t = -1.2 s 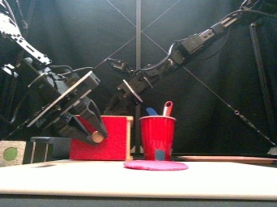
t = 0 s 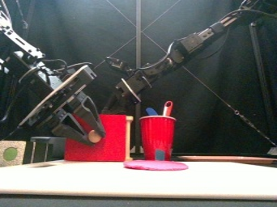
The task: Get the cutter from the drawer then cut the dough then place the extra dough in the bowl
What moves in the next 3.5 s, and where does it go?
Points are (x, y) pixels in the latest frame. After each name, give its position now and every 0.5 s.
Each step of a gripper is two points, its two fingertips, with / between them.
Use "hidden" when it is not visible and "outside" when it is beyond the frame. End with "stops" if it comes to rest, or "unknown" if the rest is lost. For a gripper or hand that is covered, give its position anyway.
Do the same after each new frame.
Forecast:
left gripper: (103, 135)/(92, 144) (95, 102)/(88, 114) (87, 69)/(84, 84) (84, 55)/(82, 69) (83, 56)/(82, 68) (83, 57)/(81, 69) (83, 57)/(81, 69) (81, 60)/(80, 72)
right gripper: (101, 118)/(104, 119) (103, 109)/(106, 111) (104, 101)/(107, 104) (104, 95)/(108, 99) (100, 107)/(104, 111) (98, 121)/(103, 124) (102, 127)/(106, 129) (99, 111)/(102, 114)

